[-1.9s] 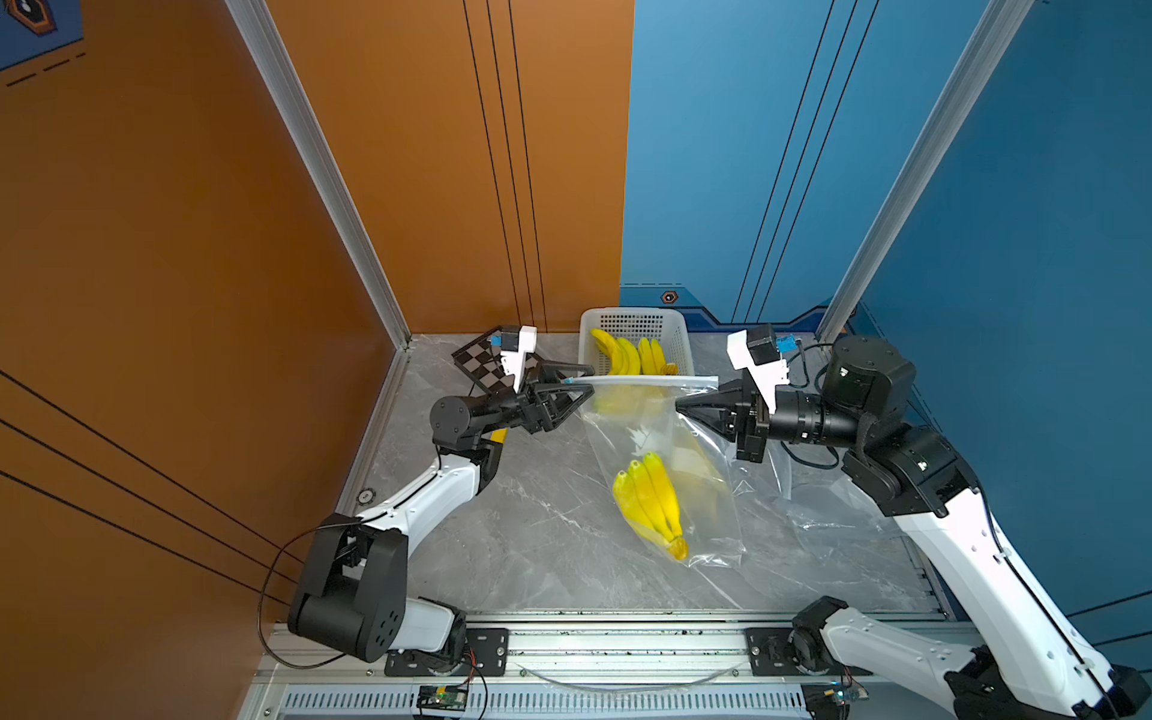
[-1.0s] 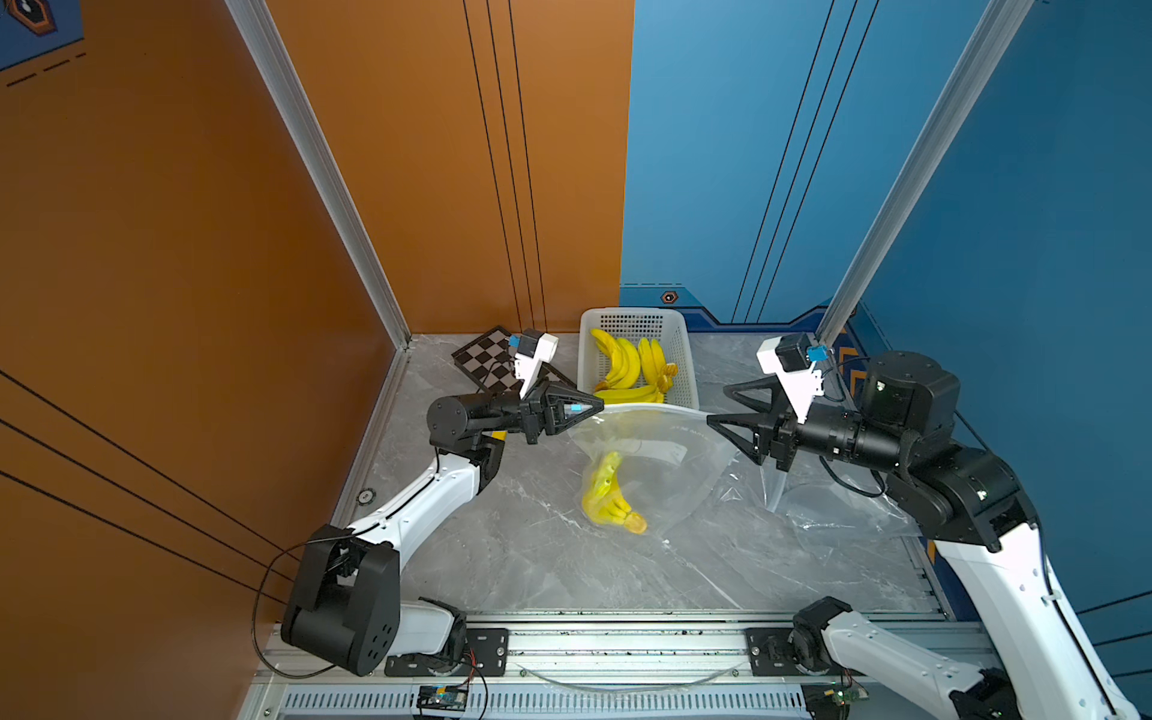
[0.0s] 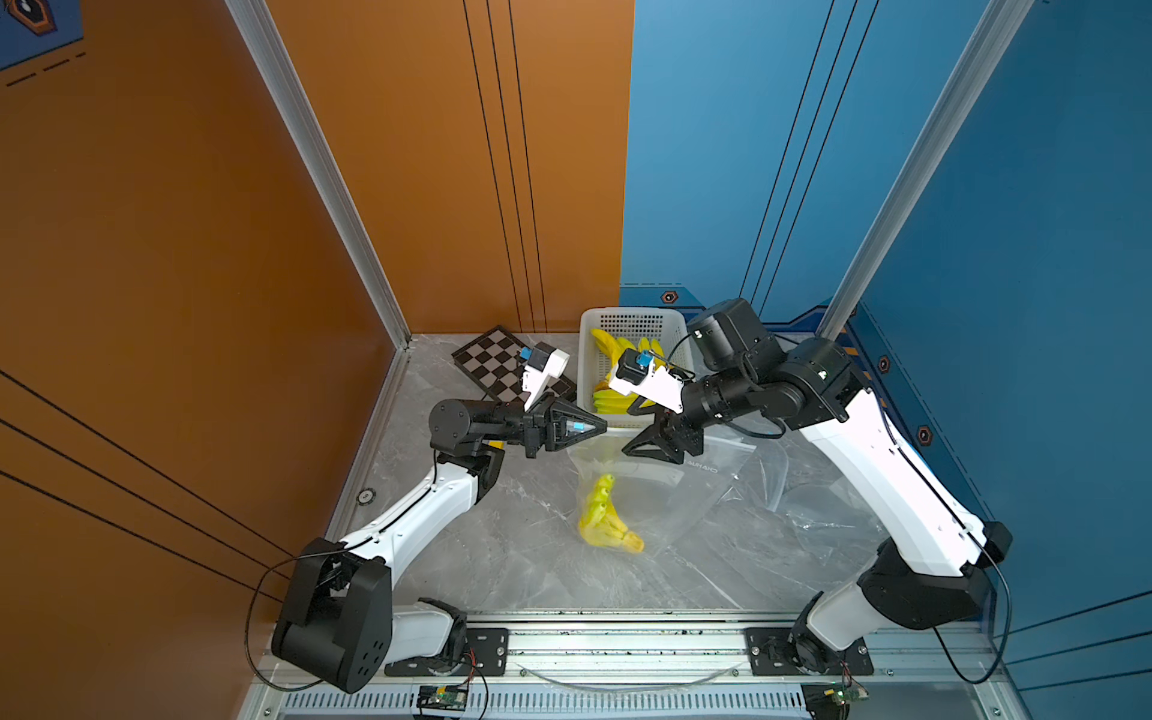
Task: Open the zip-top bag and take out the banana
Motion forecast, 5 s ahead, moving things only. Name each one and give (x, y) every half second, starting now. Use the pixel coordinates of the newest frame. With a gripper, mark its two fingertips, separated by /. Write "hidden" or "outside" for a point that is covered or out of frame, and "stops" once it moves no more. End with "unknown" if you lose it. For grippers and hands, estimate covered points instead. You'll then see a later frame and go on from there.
clear zip-top bag: (655, 484) (656, 487) (660, 491) (666, 497) (673, 503) (676, 508) (678, 512) (679, 514) (677, 516) (672, 515) (660, 508)
yellow banana bunch: (607, 517) (608, 515) (612, 518) (618, 525) (624, 532) (629, 536) (631, 540) (632, 543) (630, 544) (624, 542) (611, 533)
robot's left gripper: (606, 428)/(605, 429) (606, 428)/(605, 429) (597, 395)/(591, 415) (605, 442)/(617, 482) (593, 458)/(604, 491) (601, 461)/(607, 485) (608, 476)/(608, 478) (609, 480)/(609, 481) (605, 483)/(605, 484) (599, 477)/(600, 478) (592, 465)/(593, 466)
robot's right gripper: (626, 451)/(631, 414) (609, 450)/(610, 439) (633, 451)/(633, 450) (650, 447)/(650, 446) (636, 468)/(636, 467) (634, 477)/(634, 476) (635, 485)/(635, 472) (608, 481)/(607, 461) (595, 474)/(595, 471) (593, 470)/(593, 467) (626, 464)/(626, 462)

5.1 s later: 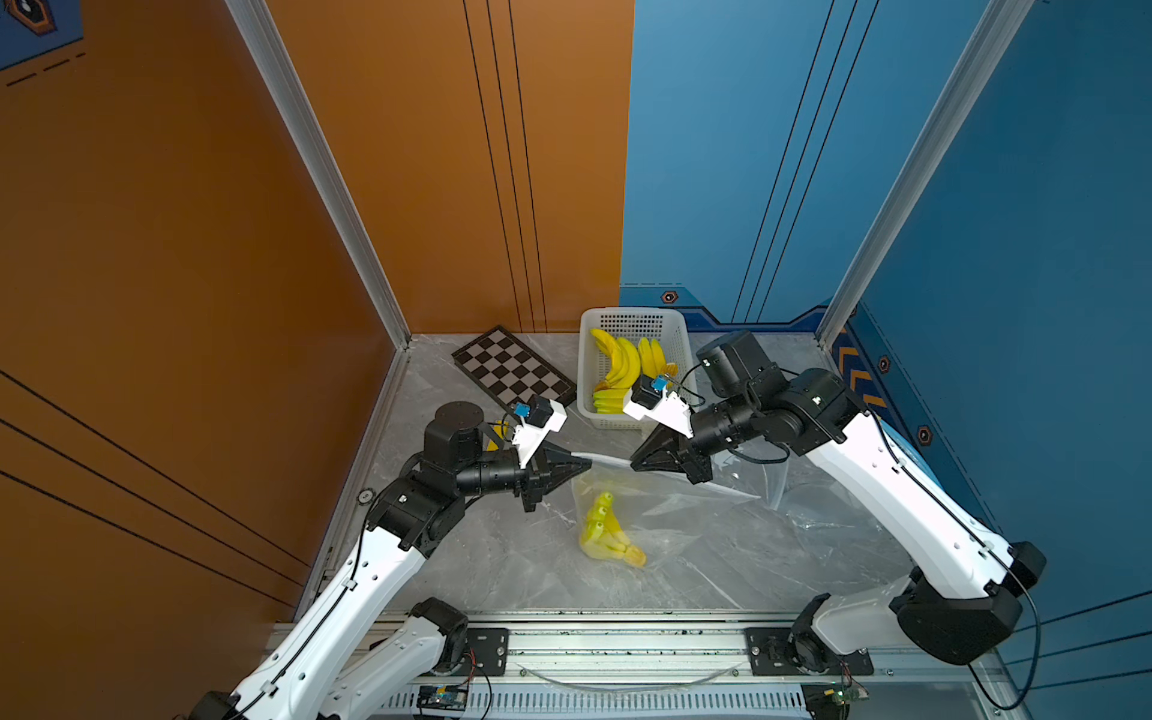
clear zip-top bag: (657, 506) (639, 497) (634, 497) (635, 498) (648, 510) (644, 522) (636, 529) (612, 520) (611, 505) stops
yellow banana bunch: (608, 531) (598, 524) (598, 522) (599, 522) (607, 527) (610, 533) (610, 536) (596, 522) (597, 509) stops
robot's left gripper: (589, 462)/(589, 463) (571, 445)/(571, 446) (568, 444)/(569, 445) (570, 446)/(571, 447) (611, 470)/(611, 471) (606, 493)/(606, 495) (593, 484)/(594, 486) (619, 437)/(619, 439) (548, 410)/(584, 449) (573, 478)/(600, 509) (597, 496)/(605, 503)
robot's right gripper: (635, 465)/(635, 462) (680, 470)/(680, 468) (706, 483)/(707, 480) (712, 492)/(713, 484) (679, 480)/(684, 462) (662, 496)/(666, 479) (637, 526)/(637, 525) (596, 489)/(597, 488) (602, 467)/(602, 466) stops

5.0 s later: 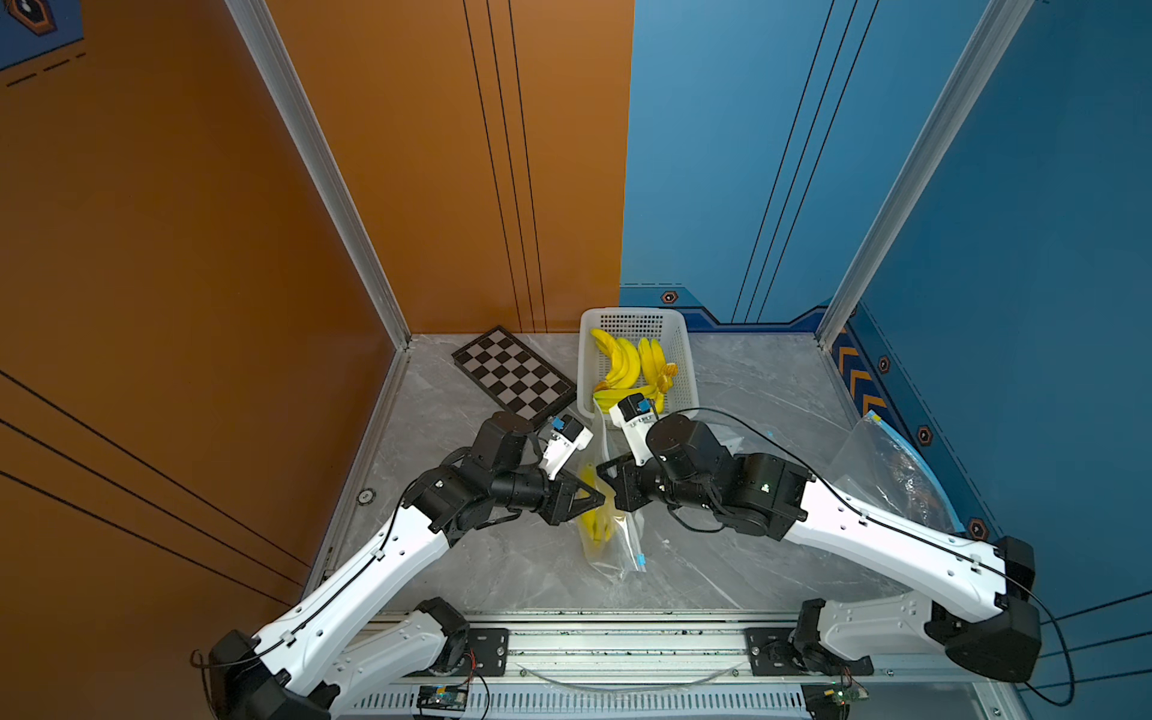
yellow banana bunch: (596, 506) (599, 515) (596, 513) (597, 509) (592, 508) (591, 512) (589, 512) (589, 511) (601, 508) (619, 504) (622, 510)
robot's left gripper: (599, 498)/(604, 501) (594, 491)/(595, 492) (585, 516)/(586, 516) (581, 513)/(582, 513) (578, 512)/(579, 513) (579, 509)/(580, 509) (579, 507)/(580, 508) (580, 506)/(581, 506) (579, 504)/(580, 505) (567, 489)/(568, 490) (566, 491)/(567, 491)
robot's right gripper: (598, 470)/(599, 470) (618, 455)/(641, 449) (630, 477)/(647, 469) (589, 511)/(598, 502) (562, 523)/(576, 507) (605, 493)/(629, 478) (619, 466)/(641, 459) (606, 488)/(627, 479) (585, 511)/(587, 506) (628, 474)/(629, 474) (631, 478)/(642, 467)

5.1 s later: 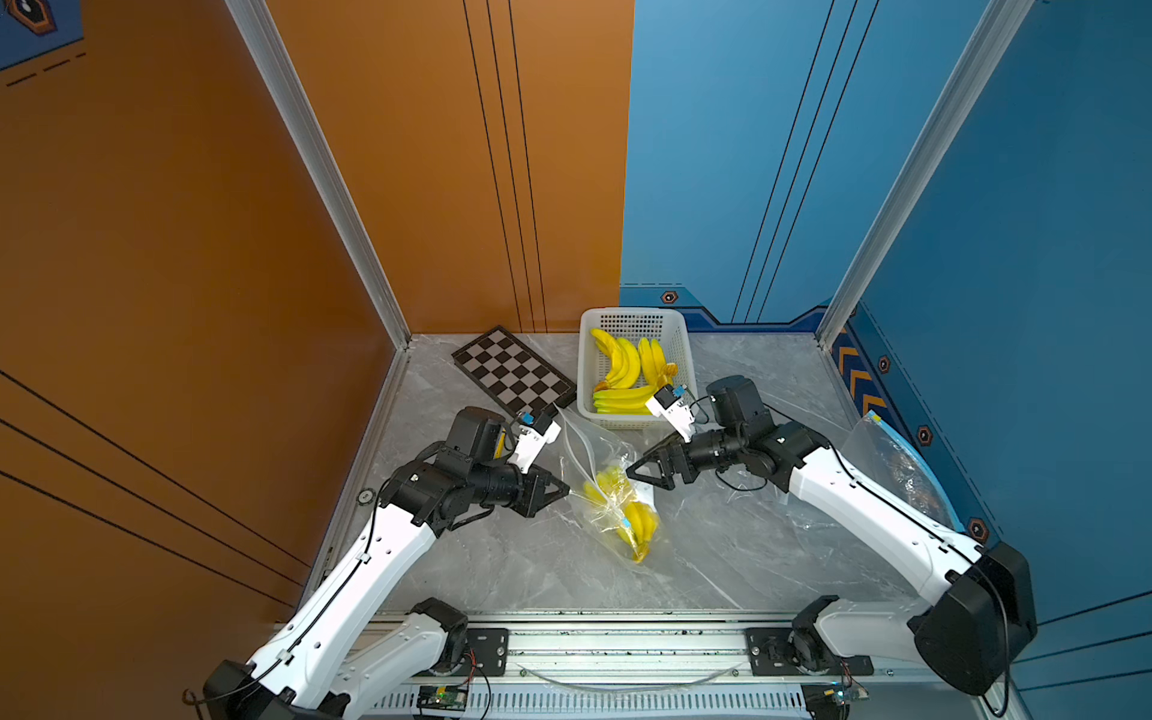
yellow banana bunch: (623, 511) (619, 513) (617, 515) (617, 515) (616, 515) (615, 516) (612, 518) (610, 516) (610, 513) (608, 509) (600, 505)
robot's left gripper: (567, 490)/(568, 491) (572, 494)/(573, 494) (572, 494)/(573, 495) (572, 494)/(573, 495) (573, 495)/(574, 495) (573, 495)/(574, 496) (573, 495)/(574, 495) (571, 492)/(572, 492) (543, 449)/(580, 461) (557, 465)/(597, 451) (564, 462)/(569, 460)
robot's right gripper: (628, 473)/(645, 458) (577, 448)/(609, 421) (578, 470)/(612, 437) (580, 459)/(615, 429) (582, 452)/(619, 424) (584, 453)/(620, 425) (605, 482)/(635, 451) (630, 470)/(631, 470) (621, 461)/(621, 461) (603, 463)/(603, 462) (612, 456)/(613, 455)

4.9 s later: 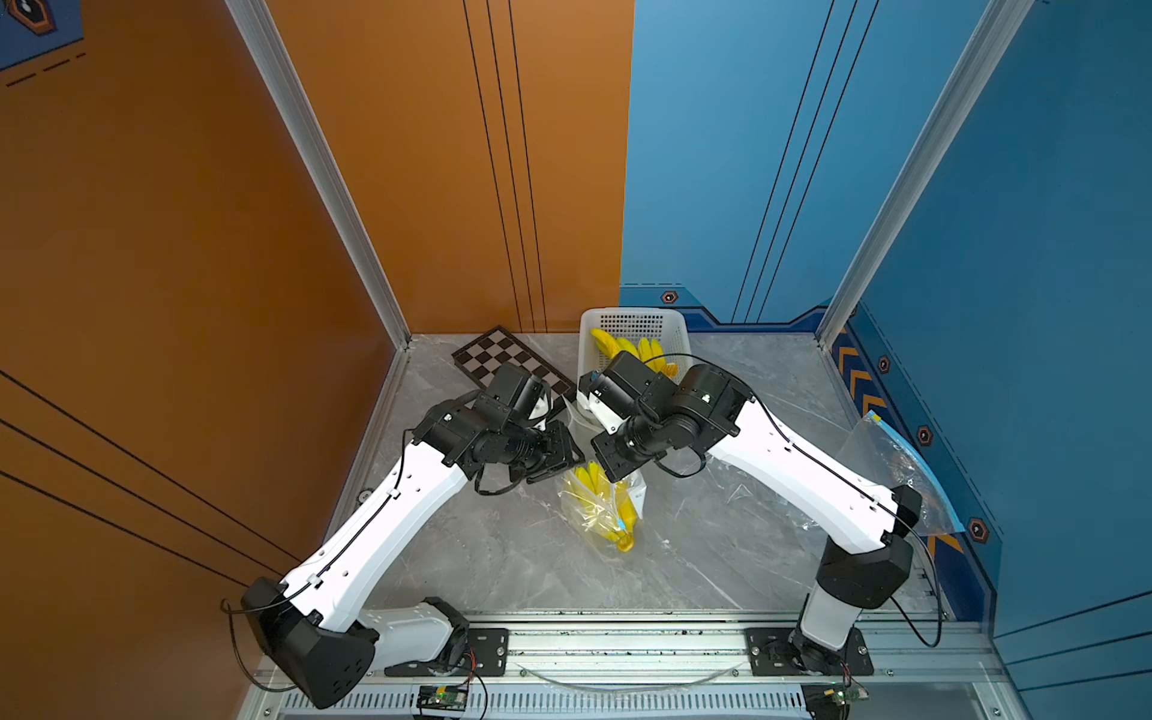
clear zip-top bag: (599, 490) (591, 491) (592, 499) (591, 502) (585, 504) (584, 505) (584, 505) (582, 505) (583, 501) (576, 506) (569, 508)
yellow banana bunch: (603, 504) (590, 509) (582, 513) (581, 516) (574, 520) (573, 521) (573, 522) (574, 519) (577, 517) (572, 517) (563, 518)
robot's left gripper: (564, 468)/(584, 460) (547, 463)/(548, 463) (568, 466)/(569, 466) (568, 466)/(569, 466) (573, 478)/(574, 478) (569, 471)/(571, 471) (575, 472)/(576, 471) (569, 467)/(571, 466) stops
robot's right gripper: (604, 459)/(605, 458) (645, 444)/(646, 443) (592, 435)/(636, 415) (583, 477)/(605, 470) (574, 511)/(599, 500) (635, 462)/(636, 462) (585, 480)/(586, 480) (616, 482)/(617, 481) (575, 497)/(575, 496) (595, 520)/(596, 519) (590, 525)/(591, 525)

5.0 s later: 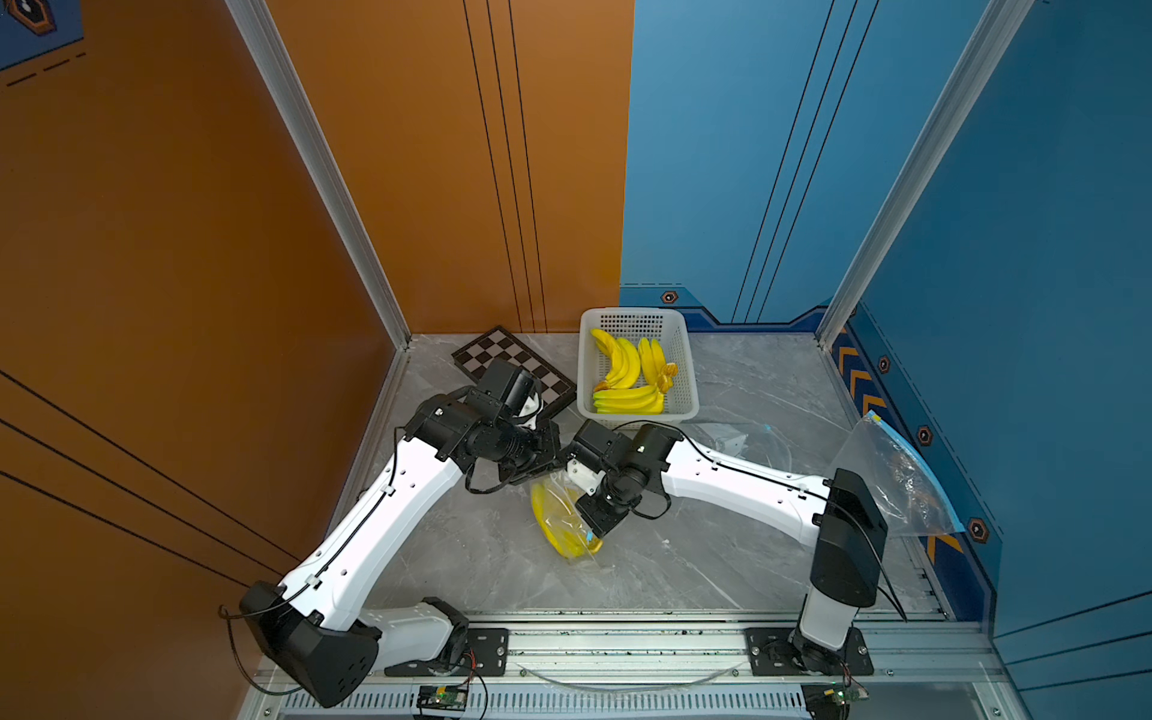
clear zip-top bag: (569, 508) (566, 514) (570, 515) (590, 515) (585, 517) (590, 515) (596, 497) (583, 497) (577, 497) stops
yellow banana bunch: (563, 518) (555, 524) (556, 526) (574, 522) (572, 522) (585, 499) (581, 500) stops
robot's left gripper: (563, 465)/(565, 464) (504, 468)/(547, 444) (487, 538)/(529, 511) (511, 526)/(543, 503) (537, 526)/(565, 508) (562, 466)/(588, 451) (533, 520)/(562, 501) (523, 562)/(551, 536) (516, 525)/(542, 497) (544, 502)/(576, 482) (554, 504)/(556, 503)
robot's right gripper: (590, 525)/(591, 525) (592, 526)/(593, 525) (601, 529)/(602, 529) (631, 543)/(632, 542) (588, 539)/(592, 537) (607, 562)/(608, 562) (602, 495)/(608, 493) (599, 493)/(600, 493) (578, 501)/(579, 501) (569, 505)/(570, 505) (557, 518)/(558, 518)

